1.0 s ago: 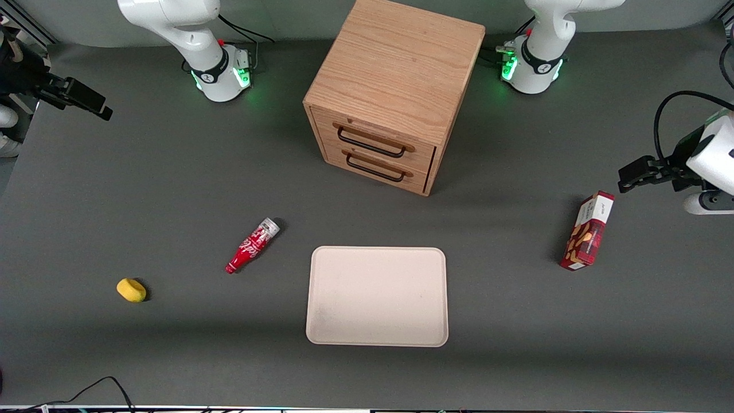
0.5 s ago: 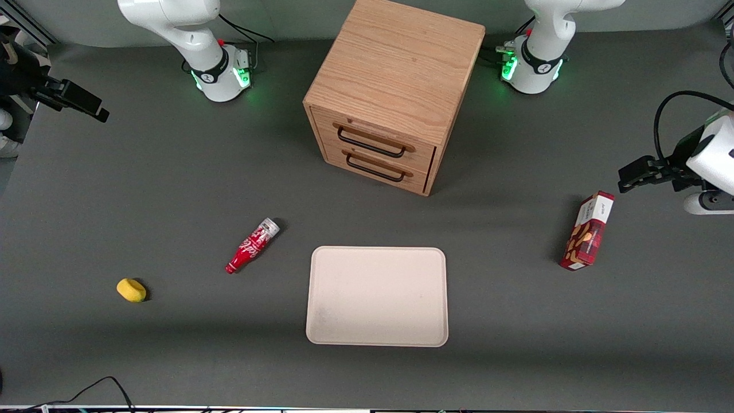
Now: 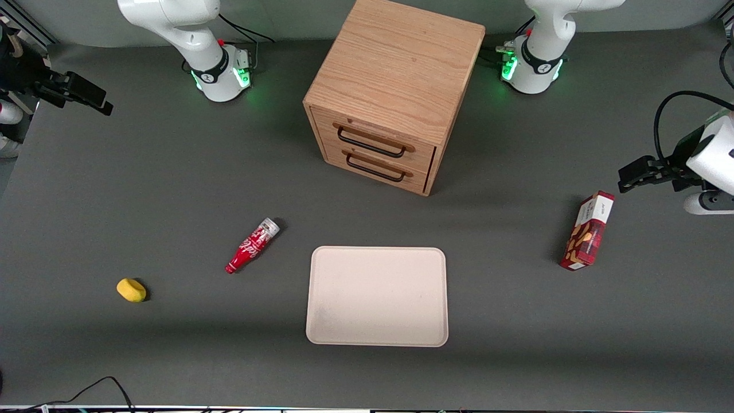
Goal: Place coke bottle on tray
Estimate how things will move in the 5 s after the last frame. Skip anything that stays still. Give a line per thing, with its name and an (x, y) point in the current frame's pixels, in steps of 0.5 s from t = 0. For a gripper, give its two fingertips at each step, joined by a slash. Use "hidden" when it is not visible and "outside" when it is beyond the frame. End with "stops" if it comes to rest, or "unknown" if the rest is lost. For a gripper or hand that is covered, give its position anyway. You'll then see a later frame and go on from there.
red coke bottle: (253, 244) (253, 244) (253, 244) (253, 244) (253, 244) (253, 244) (252, 244) (237, 234) (222, 206) (250, 201) (305, 244)
gripper: (67, 105)/(110, 112) (127, 146)/(165, 161) (199, 202)/(226, 224) (230, 219)/(252, 240) (244, 230)/(265, 249) (250, 232)/(269, 250) (255, 237)/(267, 247) (230, 228)/(245, 238) (180, 193)/(201, 201) (250, 190)/(273, 191) (306, 240)/(326, 240)

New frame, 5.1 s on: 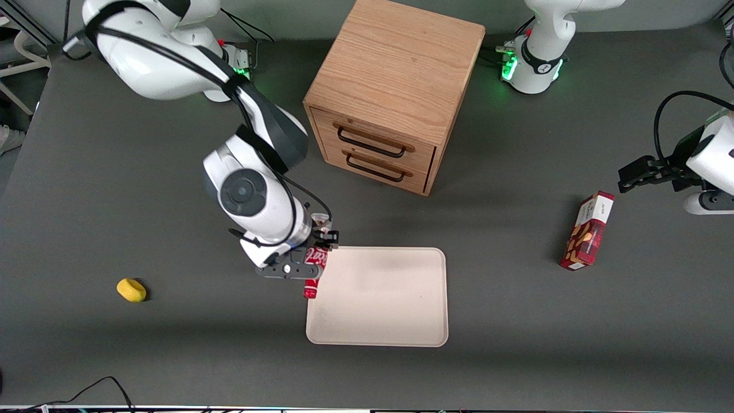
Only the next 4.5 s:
red coke bottle: (317, 255) (324, 274) (320, 283) (323, 285) (327, 285) stops
gripper: (311, 248)/(331, 248) (319, 267)/(337, 267) (313, 278)/(331, 277) (318, 279)/(335, 278) (312, 279)/(342, 277) (312, 279)/(342, 278) (311, 281)/(342, 280) (273, 271)/(311, 270) (132, 177)/(181, 187) (49, 113)/(94, 127)

